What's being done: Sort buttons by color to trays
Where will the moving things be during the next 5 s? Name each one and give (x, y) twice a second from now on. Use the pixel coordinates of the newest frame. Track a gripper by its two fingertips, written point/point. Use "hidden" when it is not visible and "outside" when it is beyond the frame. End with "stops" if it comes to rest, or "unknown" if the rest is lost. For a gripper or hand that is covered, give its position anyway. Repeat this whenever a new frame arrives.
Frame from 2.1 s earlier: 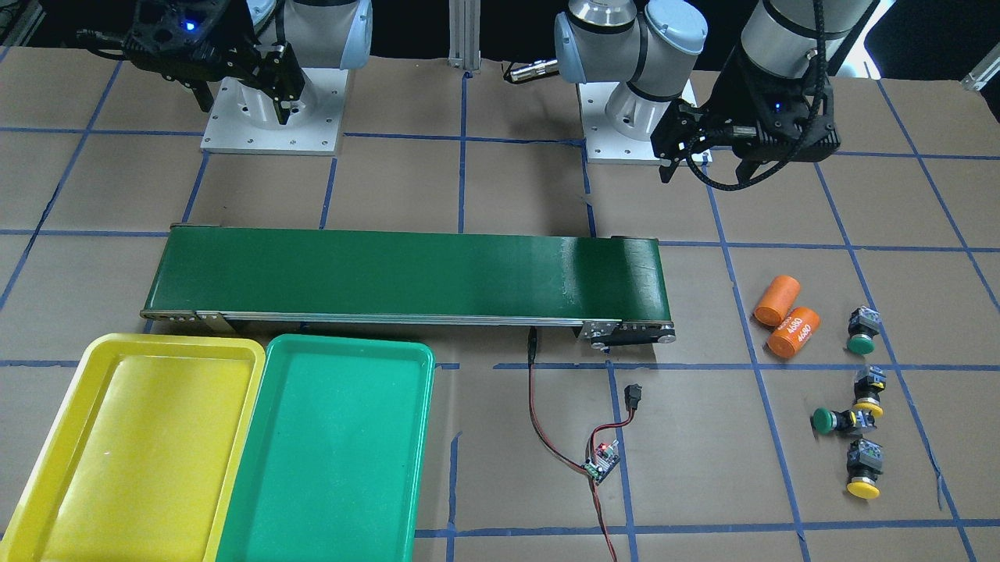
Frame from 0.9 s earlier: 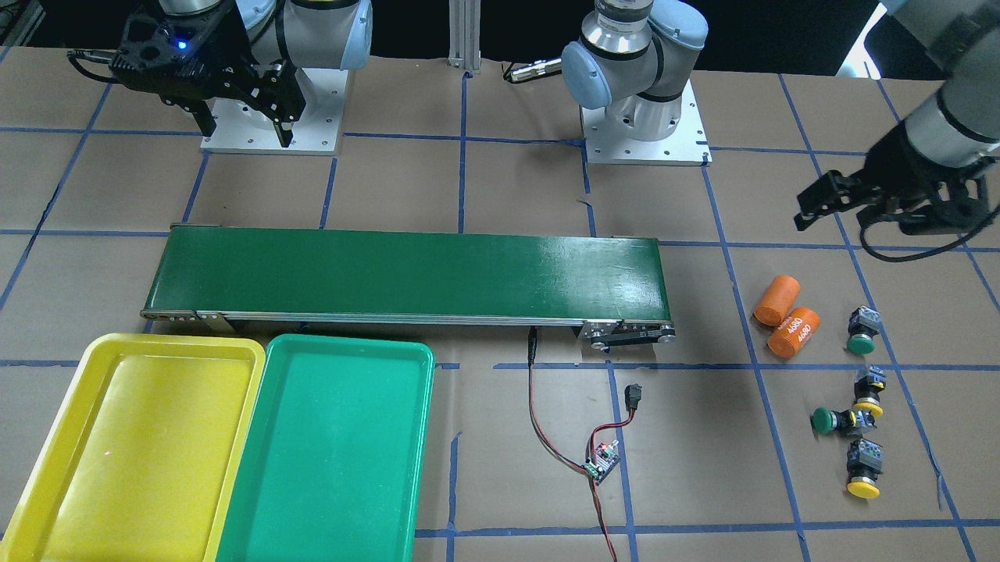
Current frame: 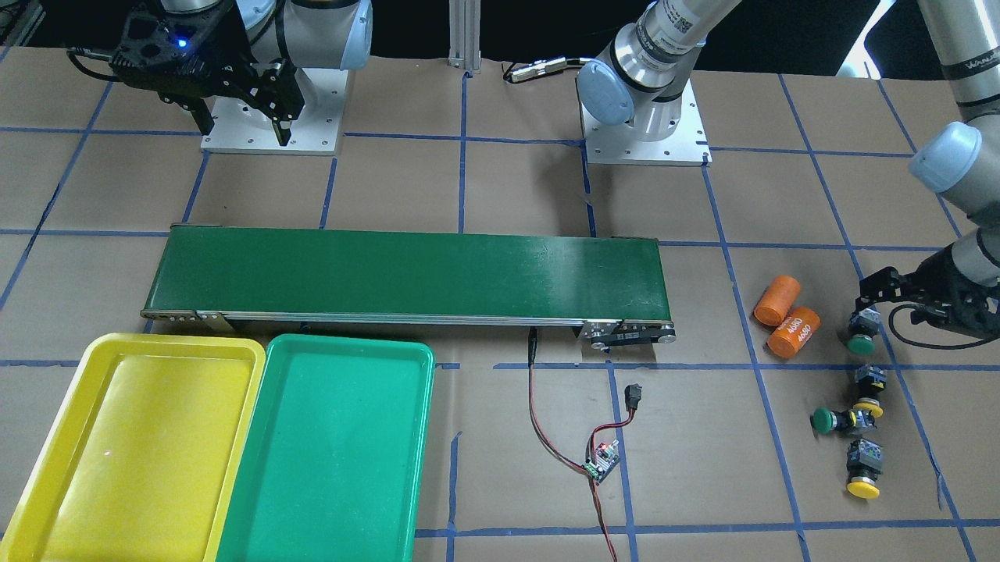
green push button: (862, 329) (857, 324) (851, 319) (845, 314) (725, 291) (640, 277) (621, 277) (603, 278) (592, 277) (583, 276) (573, 276)
robot's left gripper: (910, 321)/(859, 309) (881, 334)/(835, 320) (866, 328)/(844, 321) (828, 302)/(804, 297) (702, 276)/(678, 274) (642, 267)/(619, 265) (635, 275)/(604, 271) (714, 287)/(659, 279) (814, 288)/(763, 271) (818, 290)/(772, 271) (799, 300)/(756, 281)
robot's right gripper: (284, 143)/(214, 132) (298, 144)/(229, 136) (298, 144)/(229, 137) (300, 145)/(232, 138) (302, 147)/(235, 139) (303, 147)/(237, 139) (306, 149)/(241, 141) stops

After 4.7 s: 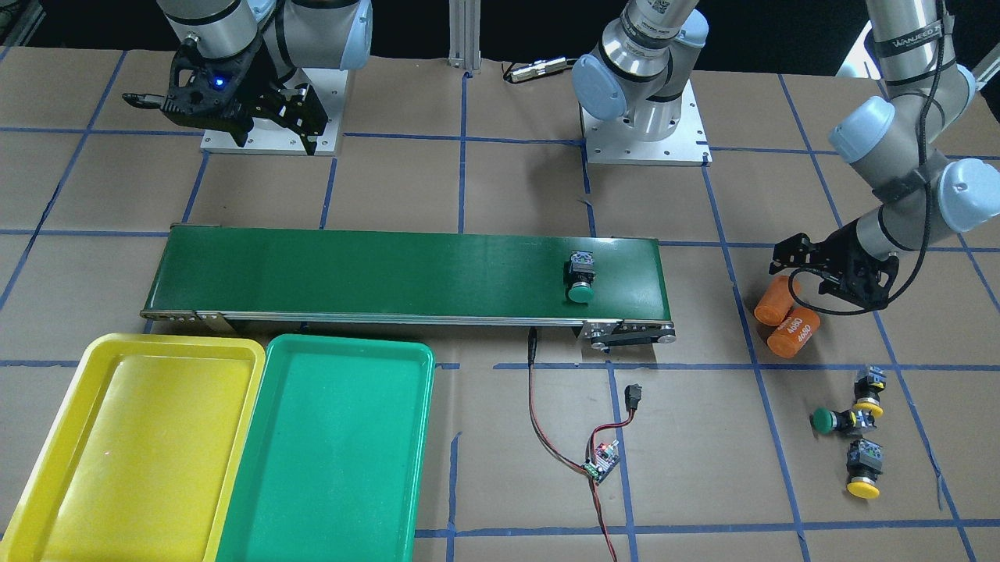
green push button: (580, 276) (568, 276) (556, 276) (546, 276) (535, 276) (525, 276) (514, 276) (504, 275) (493, 275) (484, 275) (474, 275)
plain orange cylinder: (777, 298) (777, 296) (778, 294) (745, 291) (699, 287) (653, 284) (627, 279) (614, 274) (602, 268) (594, 266) (585, 265)
robot's left gripper: (811, 293)/(767, 274) (795, 304)/(753, 285) (786, 301)/(760, 290) (760, 278)/(731, 270) (677, 262)/(647, 262) (642, 265)/(614, 267) (645, 275)/(615, 265) (624, 270)/(601, 250) (630, 273)/(599, 242) (678, 266)/(632, 230) (794, 279)/(744, 250)

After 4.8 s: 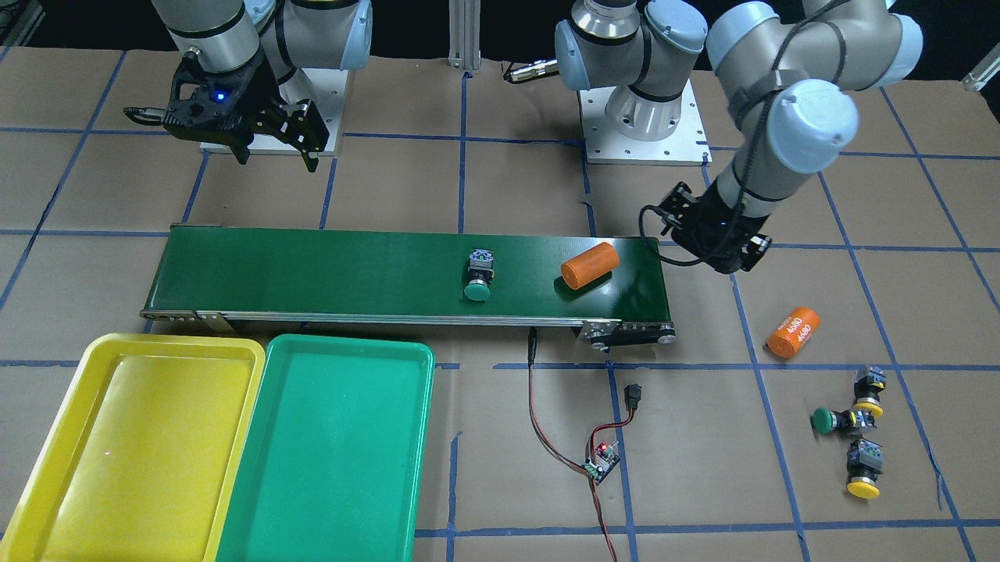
green push button: (478, 275) (466, 274) (454, 274) (442, 273) (432, 273) (421, 273) (410, 273) (398, 273) (386, 273) (373, 273) (363, 286)
plain orange cylinder: (589, 265) (577, 265) (565, 265) (553, 265) (543, 265) (533, 264) (522, 264) (509, 264) (501, 267) (492, 270) (480, 270)
orange cylinder with white print: (794, 331) (794, 331) (794, 331) (785, 327) (730, 304) (674, 280) (628, 263) (611, 263) (602, 265) (593, 267) (582, 267)
robot's left gripper: (756, 270)/(706, 240) (839, 320)/(789, 288) (821, 341)/(776, 310) (806, 346)/(764, 318) (784, 327)/(759, 309) (688, 293)/(668, 270) (632, 272)/(617, 249) (633, 280)/(605, 238) (721, 274)/(679, 232) (826, 311)/(781, 274) (891, 366)/(840, 339)
robot's right gripper: (312, 168)/(249, 160) (310, 166)/(247, 159) (300, 170)/(236, 161) (301, 171)/(237, 161) (301, 171)/(237, 161) (302, 173)/(239, 164) (310, 184)/(249, 175) (335, 216)/(273, 211) (378, 260)/(319, 257) (387, 266)/(330, 262) (388, 272)/(333, 267)

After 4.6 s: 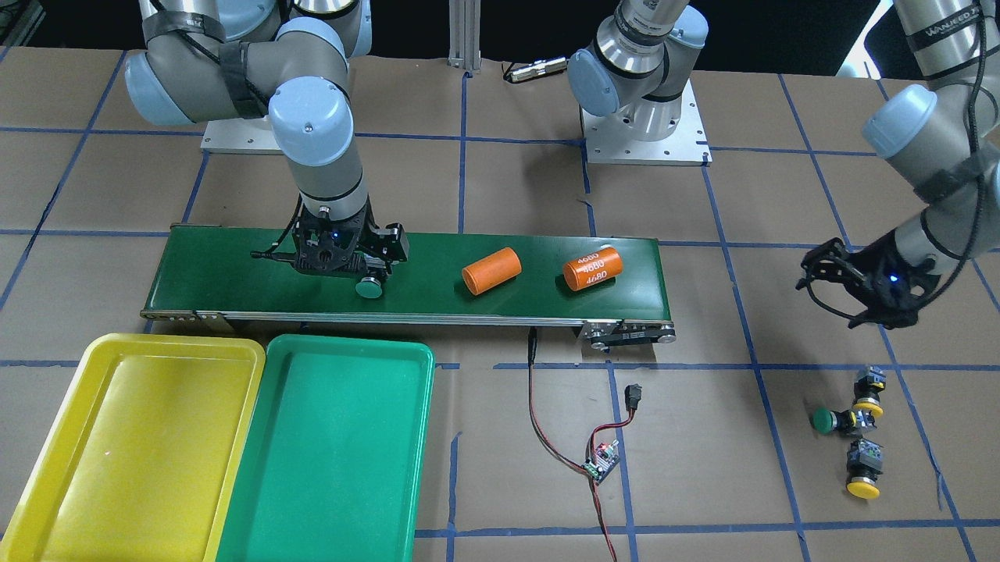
green push button: (372, 273) (362, 287) (353, 301) (343, 315) (355, 355) (369, 399) (374, 417) stops
plain orange cylinder: (491, 270) (479, 270) (468, 269) (456, 269) (447, 269) (438, 269) (427, 269) (416, 269) (405, 268) (395, 267) (384, 267)
orange cylinder with white print: (592, 267) (581, 267) (570, 267) (559, 267) (550, 267) (541, 267) (531, 267) (520, 267) (509, 267) (498, 267) (488, 266)
yellow push button: (869, 390) (869, 390) (869, 390) (869, 390) (810, 363) (743, 331) (682, 307) (624, 288) (608, 285) (598, 284) (588, 283)
robot's left gripper: (839, 320)/(792, 284) (891, 368)/(840, 342) (883, 384)/(845, 368) (871, 384)/(852, 377) (820, 352)/(801, 345) (716, 302)/(697, 300) (639, 275)/(620, 273) (634, 265)/(601, 261) (722, 272)/(665, 268) (844, 343)/(785, 338) (876, 410)/(819, 400)
robot's right gripper: (388, 267)/(331, 263) (387, 272)/(333, 267) (373, 273)/(348, 271) (369, 312)/(341, 311) (362, 365)/(333, 364) (372, 364)/(317, 363) (370, 296)/(305, 291) (365, 271)/(301, 265) (366, 270)/(303, 264) (367, 265)/(304, 259) (365, 258)/(302, 252)

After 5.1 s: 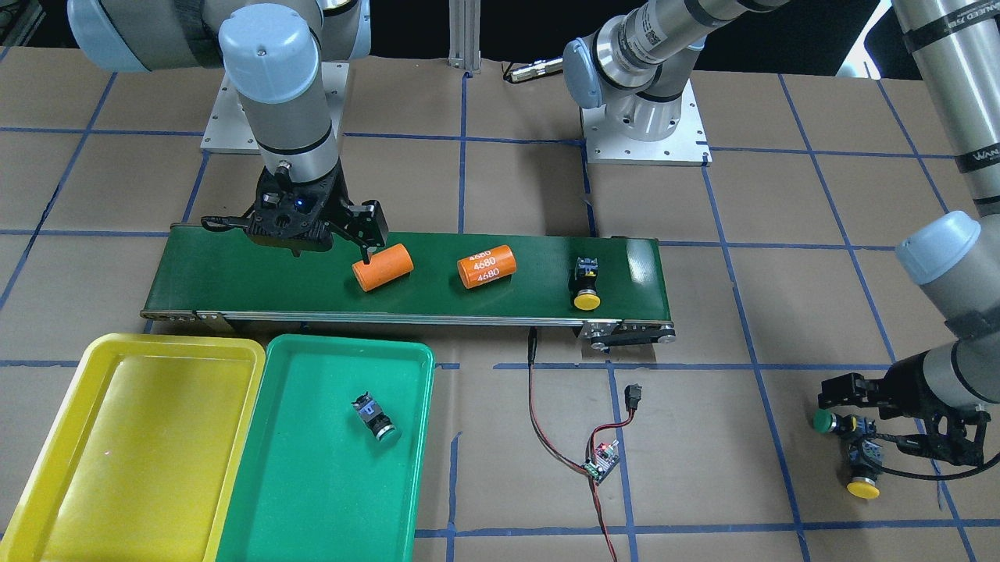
plain orange cylinder: (381, 267) (370, 267) (359, 267) (348, 267) (337, 265) (327, 265) (317, 265) (306, 265) (296, 265) (286, 265) (275, 265)
orange cylinder with white print: (486, 265) (475, 265) (464, 265) (453, 265) (442, 265) (432, 265) (423, 265) (413, 265) (403, 265) (393, 265) (382, 265)
yellow push button: (586, 283) (575, 283) (564, 283) (553, 283) (542, 283) (532, 283) (523, 283) (513, 282) (502, 282) (492, 281) (481, 281)
green push button: (844, 423) (844, 423) (844, 423) (844, 423) (843, 421) (756, 359) (670, 297) (629, 278) (604, 275) (581, 272) (570, 272)
robot's left gripper: (875, 416)/(819, 406) (874, 425)/(820, 415) (885, 428)/(829, 418) (875, 430)/(821, 420) (864, 428)/(815, 419) (835, 385)/(790, 377) (703, 303)/(657, 304) (631, 274)/(586, 273) (627, 274)/(574, 271) (732, 308)/(674, 310) (889, 409)/(831, 406)
robot's right gripper: (365, 258)/(302, 251) (366, 257)/(303, 250) (365, 246)/(303, 239) (363, 238)/(301, 230) (359, 239)/(296, 230) (353, 244)/(290, 235) (352, 244)/(289, 235) (350, 243)/(288, 234) (349, 228)/(285, 218) (343, 231)/(279, 221) (356, 232)/(293, 224)

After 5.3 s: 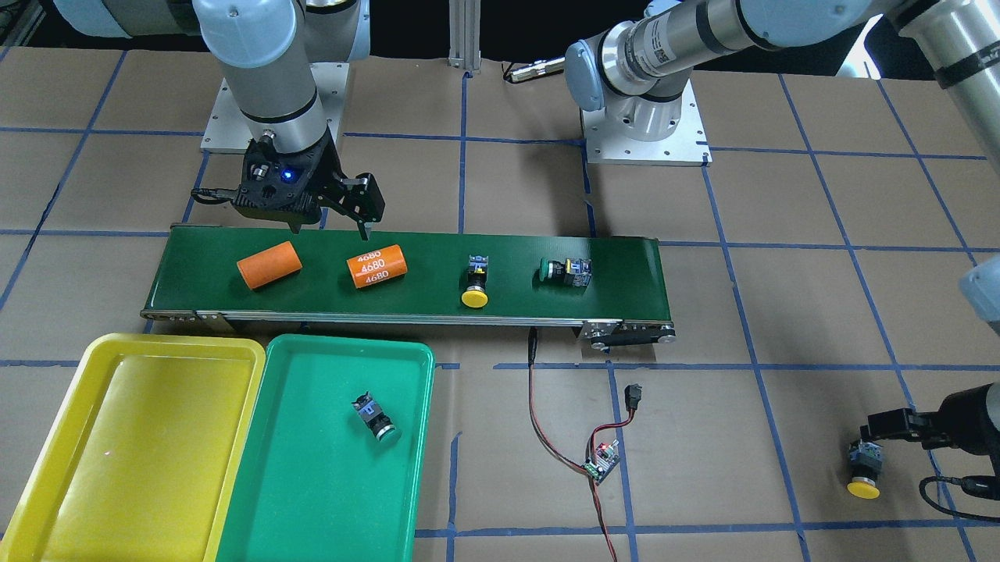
plain orange cylinder: (269, 265) (258, 265) (248, 265) (236, 265) (223, 264) (211, 264) (200, 264) (188, 264) (177, 264) (165, 263) (154, 263)
orange cylinder with white print: (377, 265) (367, 266) (357, 267) (346, 267) (332, 266) (319, 265) (308, 265) (296, 265) (284, 265) (274, 265) (265, 265)
yellow push button: (475, 281) (465, 281) (454, 281) (443, 281) (431, 281) (414, 283) (377, 296) (299, 351) (207, 420) (156, 457) (156, 457)
green push button: (564, 272) (555, 272) (546, 272) (535, 271) (523, 271) (511, 270) (500, 270) (489, 270) (478, 270) (468, 270) (459, 270)
yellow push button: (864, 468) (854, 460) (845, 451) (798, 414) (703, 340) (621, 278) (609, 275) (598, 274) (587, 272) (577, 272) (568, 272)
robot's left gripper: (918, 442)/(862, 435) (897, 469)/(844, 460) (863, 467)/(829, 459) (784, 372)/(761, 366) (678, 304)/(654, 302) (631, 277)/(608, 278) (633, 276)/(590, 279) (670, 258)/(610, 260) (723, 187)/(654, 188) (771, 199)/(697, 203) (777, 202)/(704, 207)
robot's right gripper: (364, 235)/(301, 228) (386, 249)/(324, 243) (431, 269)/(372, 262) (451, 270)/(395, 267) (453, 276)/(399, 271) (437, 278)/(410, 275) (411, 286)/(390, 283) (262, 360)/(239, 353) (167, 422)/(127, 407) (171, 337)/(105, 315) (284, 242)/(216, 233)

